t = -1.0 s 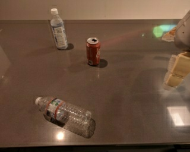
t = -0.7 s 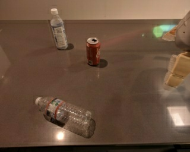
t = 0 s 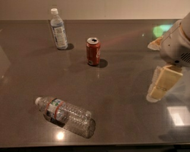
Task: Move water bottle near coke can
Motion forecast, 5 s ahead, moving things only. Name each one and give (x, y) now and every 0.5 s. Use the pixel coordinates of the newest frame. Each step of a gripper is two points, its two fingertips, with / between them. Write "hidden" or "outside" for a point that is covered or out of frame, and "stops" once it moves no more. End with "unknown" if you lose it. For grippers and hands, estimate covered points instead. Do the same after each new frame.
clear water bottle with red-striped label: (64, 109) (64, 109) (64, 109) (64, 109) (64, 109) (64, 109) (64, 109) (64, 107) (68, 103) (77, 95) (90, 81)
robot gripper with yellow fingers: (151, 100)/(149, 47) (128, 115)/(130, 60) (108, 129)/(113, 72) (91, 141)/(97, 82) (77, 151)/(84, 91) (71, 151)/(78, 95) (70, 136)/(76, 100) (72, 119)/(76, 101) (76, 111)/(80, 95) (85, 100)/(88, 85) (97, 83)/(100, 70)

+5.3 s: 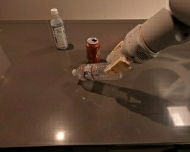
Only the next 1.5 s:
clear water bottle with red-striped label: (98, 72) (103, 70) (108, 69) (111, 68)
robot gripper with yellow fingers: (105, 72)/(107, 60) (106, 68)/(108, 60) (108, 64)/(108, 59) (109, 61)/(108, 58)

